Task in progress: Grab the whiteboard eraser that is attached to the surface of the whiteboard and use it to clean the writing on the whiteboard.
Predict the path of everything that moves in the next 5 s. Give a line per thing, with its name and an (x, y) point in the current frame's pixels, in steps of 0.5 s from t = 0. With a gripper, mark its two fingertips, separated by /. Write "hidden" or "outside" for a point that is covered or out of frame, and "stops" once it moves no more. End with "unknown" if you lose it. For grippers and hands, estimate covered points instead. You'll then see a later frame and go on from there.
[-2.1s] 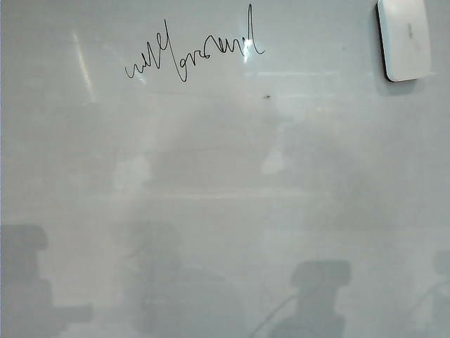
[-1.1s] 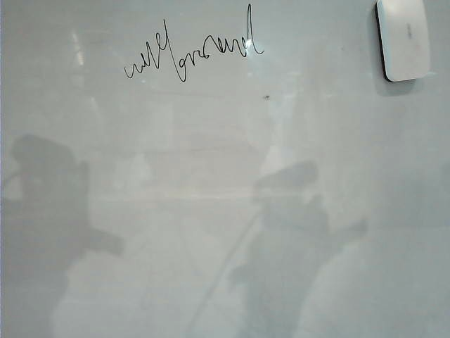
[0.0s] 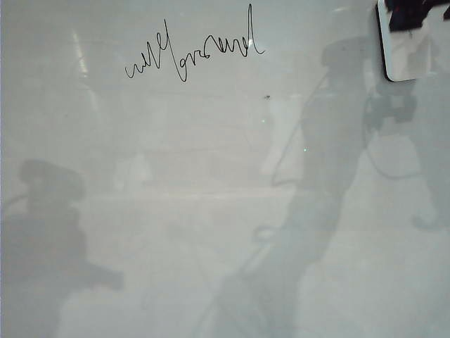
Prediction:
white whiteboard eraser: (404, 38) (404, 38) (400, 33) (381, 11) (308, 1) (256, 9) (217, 26) (163, 37) (157, 31) (172, 6) (165, 41)
robot's right gripper: (404, 18)/outside (395, 37)/outside (400, 35)/(437, 27) (380, 7)/outside (282, 6)/outside (265, 8)/outside (206, 69)/(219, 38) (170, 44)/(177, 6) (170, 40)/(172, 4) (187, 10)/outside (163, 102)/(160, 68)

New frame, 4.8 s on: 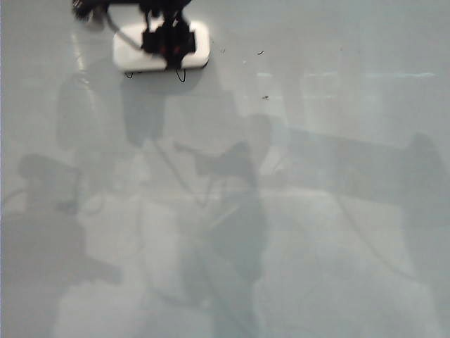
white whiteboard eraser: (161, 48) (173, 28) (165, 64) (182, 78) (233, 71) (250, 110) hidden hidden (390, 44) (382, 49) (380, 52)
robot's right gripper: (177, 59)/(175, 24) (187, 73)/(182, 39) (171, 68)/(171, 33) (214, 48)/(213, 13) (260, 140)/(260, 108) (285, 51)/(287, 18) outside outside (390, 31)/(428, 26) (381, 52)/(418, 48) (366, 55)/(425, 47)

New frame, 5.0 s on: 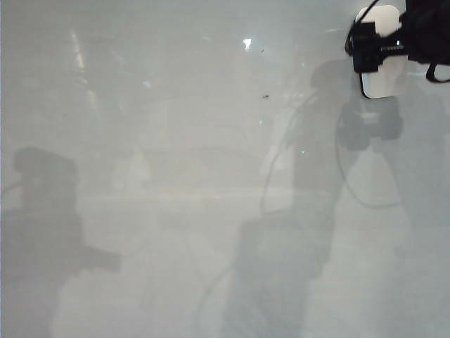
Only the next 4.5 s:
robot's right gripper: (366, 54)/(426, 47) outside outside outside outside outside outside stops

